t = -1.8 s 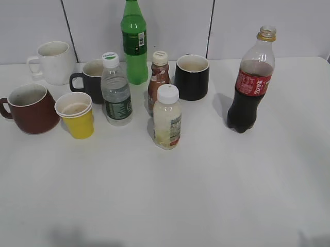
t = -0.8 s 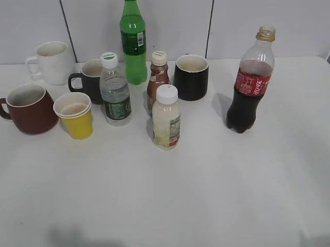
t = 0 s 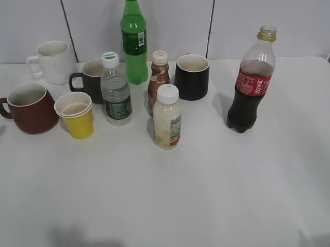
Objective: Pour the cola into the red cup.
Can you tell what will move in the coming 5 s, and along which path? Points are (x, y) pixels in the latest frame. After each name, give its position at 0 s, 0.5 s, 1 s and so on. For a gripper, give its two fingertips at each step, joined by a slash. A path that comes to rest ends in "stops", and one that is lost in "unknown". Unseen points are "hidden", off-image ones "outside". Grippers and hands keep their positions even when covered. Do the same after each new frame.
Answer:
dark red mug: (31, 109) (32, 108) (32, 108) (28, 100) (20, 84) (19, 63) (25, 50) (57, 64) (100, 84) (132, 84) (141, 77)
cola bottle with red label: (252, 82) (252, 82) (252, 82) (252, 82) (252, 82) (252, 82) (252, 81) (243, 58) (227, 33) (212, 28) (213, 24)
robot's left gripper: outside outside outside/(5, 109) (13, 97)/(23, 99) outside/(1, 84) outside outside (12, 37)/(14, 38) (78, 62)/(80, 63) (113, 67)/(115, 68) (116, 57)/(118, 58)
robot's right gripper: outside outside outside outside outside (262, 81)/(291, 75) (243, 96)/(273, 93) (233, 80)/(253, 77) (209, 46)/(226, 23) (199, 36)/(207, 7) (202, 16)/outside

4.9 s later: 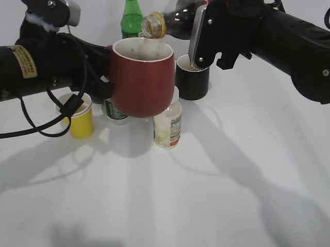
dark red mug: (141, 77) (141, 77) (117, 81) (74, 89) (30, 96) (34, 103) (37, 110) stops
cola bottle with red label: (212, 25) (214, 23) (223, 28) (238, 39) (254, 49) (254, 49) (254, 49) (256, 49) (253, 69) (251, 85) (251, 85)
robot's left gripper: (116, 57)/(118, 58) (116, 57)/(118, 59) (109, 35)/(111, 36) outside (7, 89)/(9, 89) (15, 99)/(17, 100) (12, 103)/(19, 104) (4, 109)/(16, 111) outside/(0, 115) outside outside
robot's right gripper: (202, 17)/outside (203, 16)/outside (197, 36)/(210, 8) (231, 56)/(253, 46) (230, 60)/(252, 51) (230, 60)/(252, 51) (230, 60)/(252, 51) (230, 59)/(252, 50) (234, 73)/(255, 70) (231, 89)/(251, 86) (244, 18)/(279, 12)

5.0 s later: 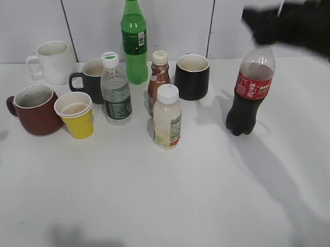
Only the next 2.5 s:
robot's right gripper: (248, 10)/(283, 3) outside outside stops

